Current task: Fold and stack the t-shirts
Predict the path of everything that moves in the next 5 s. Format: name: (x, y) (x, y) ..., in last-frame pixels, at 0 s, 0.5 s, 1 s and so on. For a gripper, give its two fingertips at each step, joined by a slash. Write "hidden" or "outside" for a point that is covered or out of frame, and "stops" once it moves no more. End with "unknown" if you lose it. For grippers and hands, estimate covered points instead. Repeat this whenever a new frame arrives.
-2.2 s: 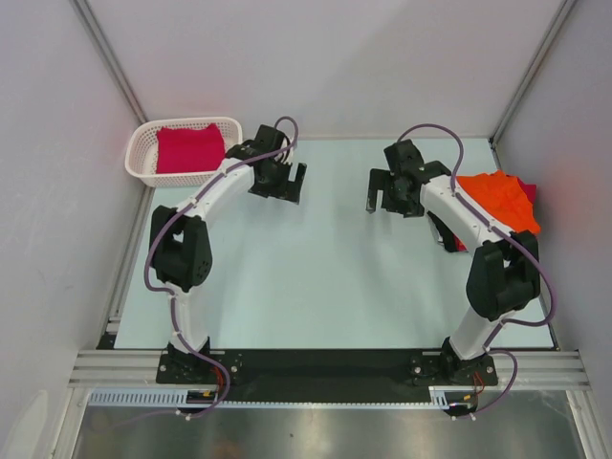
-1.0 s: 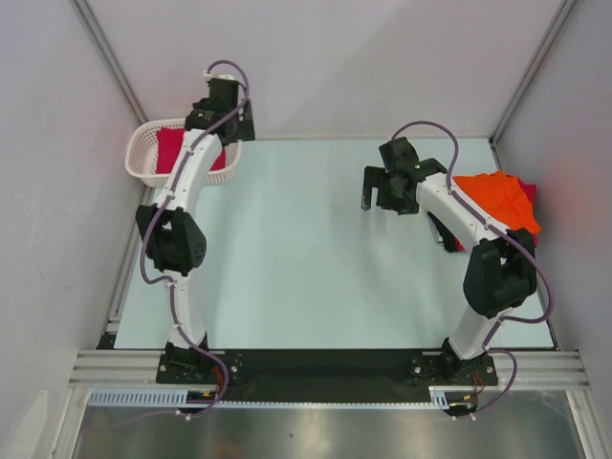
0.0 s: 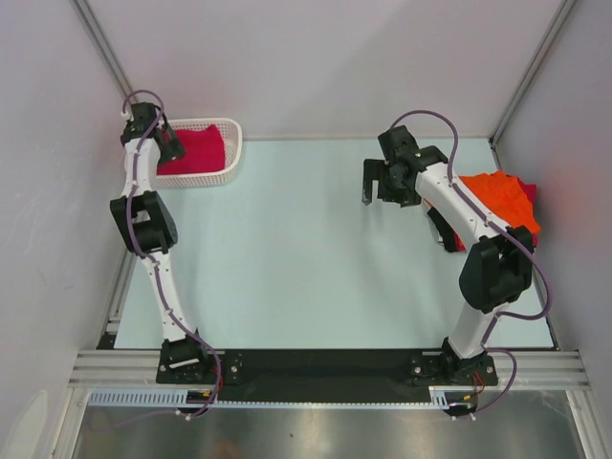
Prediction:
crimson t-shirt: (190, 151) (195, 163) (197, 171) (231, 169) (285, 159) (349, 207) (355, 236) (338, 237) (331, 233) stops
white perforated basket: (184, 153) (181, 164) (182, 170) (183, 173) (185, 174) (185, 174) (185, 174) (181, 173) (183, 166) (186, 161) (186, 161)
robot's left gripper: (152, 173)/(177, 159) (176, 185)/(192, 179) (190, 178)/(190, 178) (194, 114)/(194, 114) (313, 125)/(313, 125) (362, 165)/(362, 165) (321, 213)/(321, 213) (284, 214)/(284, 214) (242, 215)/(267, 204) (257, 200)/(280, 191) (291, 223)/(314, 224)
robot's right gripper: (367, 203)/(400, 204) (365, 199)/(397, 200) (362, 200)/(395, 201) (361, 208)/(394, 209) (369, 205)/(401, 207) (438, 172)/(473, 184) (433, 183)/(467, 195) (433, 184)/(468, 196) (417, 188)/(451, 198) (389, 196)/(422, 203) (385, 197)/(418, 203)

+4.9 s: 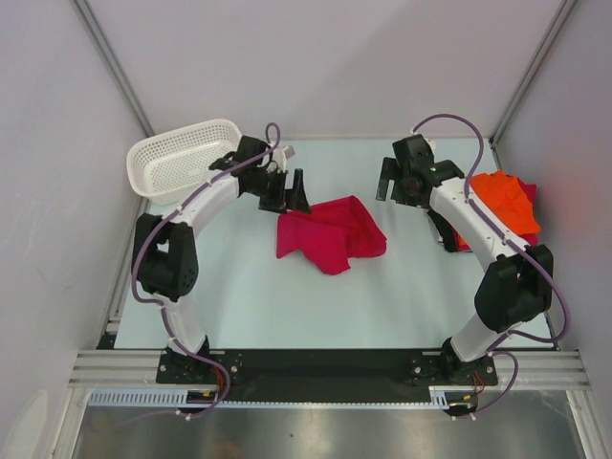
crimson t-shirt: (331, 233) (333, 234) (319, 225) (306, 218) (301, 206) (303, 203) stops
robot's left gripper: (288, 212)/(311, 212) (314, 244)/(314, 244) (276, 195)/(276, 195) (243, 204)/(243, 204) (250, 155)/(250, 155) (245, 153)/(271, 143) (243, 215)/(270, 206) (241, 223)/(268, 217) (238, 224)/(266, 219) stops
robot's right gripper: (385, 197)/(418, 203) (385, 199)/(418, 205) (363, 206)/(393, 209) (352, 252)/(352, 252) (373, 206)/(373, 206) (373, 178)/(374, 178) (336, 197)/(358, 193) (312, 231)/(328, 224) (316, 233)/(328, 227) (320, 233)/(332, 226) (326, 228)/(339, 222)

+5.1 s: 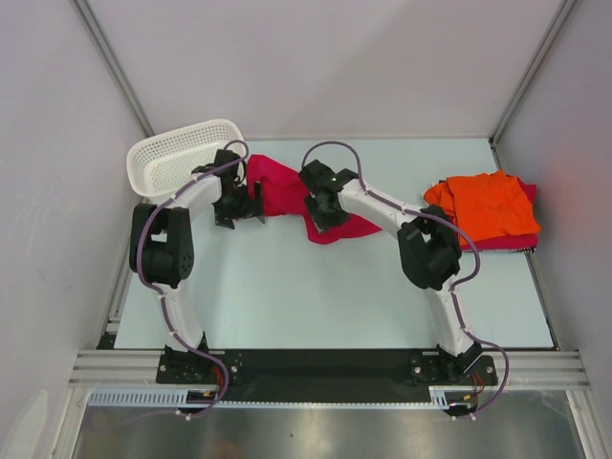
crimson t-shirt: (303, 200) (303, 200) (303, 200) (303, 199) (303, 199) (303, 200) (303, 200) (306, 199) (323, 202) (329, 206) (334, 209)
robot's left gripper: (235, 227)/(263, 221) (235, 228)/(263, 222) (234, 228)/(263, 223) (234, 228)/(263, 223) (234, 229)/(263, 224) (234, 230)/(263, 225) (234, 230)/(262, 225) (233, 226)/(262, 221) (239, 203)/(267, 196) (269, 198)/(296, 194) (262, 211)/(290, 209)
robot's right gripper: (324, 231)/(337, 225) (324, 239)/(333, 234) (326, 235)/(336, 229) (323, 226)/(334, 220) (321, 230)/(332, 223) (322, 229)/(333, 222) (333, 222)/(333, 222) (334, 219)/(334, 219) (350, 152)/(350, 152) (356, 161)/(356, 161) (357, 164)/(357, 164)

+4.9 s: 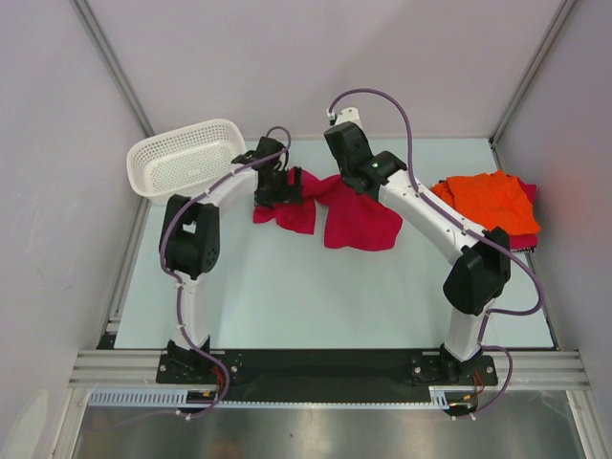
crimson t-shirt: (334, 209) (334, 209) (335, 209) (323, 199) (319, 190) (317, 182) (314, 173) (339, 181) (351, 205) (354, 219) (358, 223)
robot's left gripper: (273, 207)/(300, 205) (243, 207)/(273, 204) (260, 215)/(260, 215) (237, 168)/(237, 168) (181, 123)/(181, 123) (202, 102)/(202, 102) (212, 116)/(228, 106) (216, 211)/(241, 194) (251, 203)/(278, 192) (251, 209)/(278, 198) (254, 207)/(282, 197)
robot's right gripper: (357, 164)/(357, 164) (357, 166)/(357, 166) (359, 172)/(359, 172) (373, 160)/(373, 160) (426, 121)/(426, 121) (439, 134)/(439, 134) (403, 107)/(403, 107) (397, 112)/(397, 112) (373, 77)/(373, 77) (441, 62)/(441, 62) (338, 122)/(363, 113)

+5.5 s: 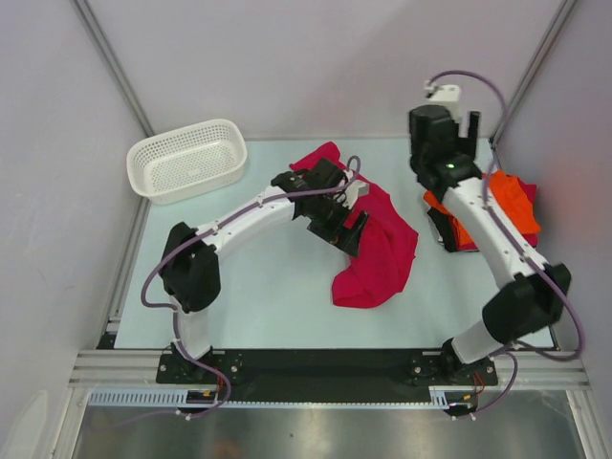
crimson t-shirt: (362, 227) (362, 227) (362, 227) (360, 222) (342, 221) (312, 225) (301, 227) (300, 227) (298, 225) (298, 219) (300, 200)
robot's left gripper: (333, 241)/(357, 255) (352, 263)/(372, 286) (376, 282)/(392, 311) (363, 281)/(363, 281) (292, 213)/(292, 213) (229, 233)/(229, 233) (219, 235)/(219, 235) (215, 239)/(215, 239) (214, 238)/(214, 238) (213, 229)/(213, 229) (211, 192)/(211, 192)
robot's right gripper: (431, 137)/(469, 140) (449, 181)/(487, 187) (455, 187)/(494, 195) (454, 188)/(493, 196) (432, 205)/(469, 212) (376, 246)/(405, 248) (318, 287)/(342, 270) (293, 310)/(312, 289) (272, 320)/(289, 300) (298, 275)/(298, 275) (378, 167)/(378, 167)

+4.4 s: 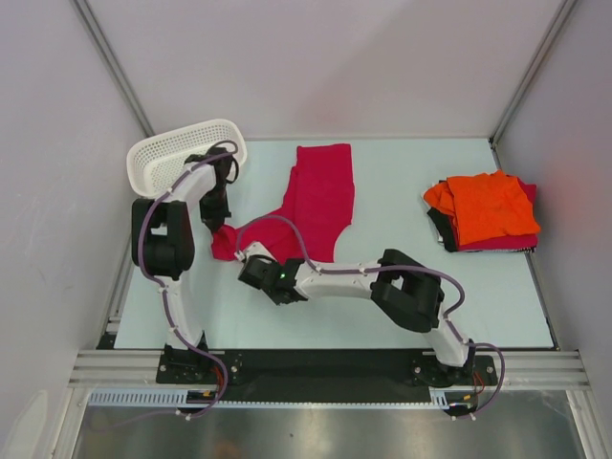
crimson t-shirt: (297, 223) (300, 204) (301, 195) (326, 212) (340, 211) (297, 130) (325, 225) (320, 258) stops
robot's left gripper: (213, 231)/(213, 231) (216, 213)/(216, 213) (179, 157)/(179, 157) (133, 137)/(133, 137) (228, 124)/(228, 124) (205, 94)/(205, 94) (210, 226)/(210, 226) (181, 258)/(208, 236) (187, 235)/(212, 214) (201, 234)/(228, 219) (198, 233)/(225, 222)
robot's right gripper: (284, 288)/(284, 288) (357, 197)/(357, 197) (425, 152)/(425, 152) (476, 148)/(476, 148) (448, 124)/(448, 124) (434, 92)/(434, 92) (430, 199)/(430, 199) (397, 266)/(437, 265) (398, 223)/(434, 228) (383, 202)/(413, 206) (366, 193)/(395, 194)

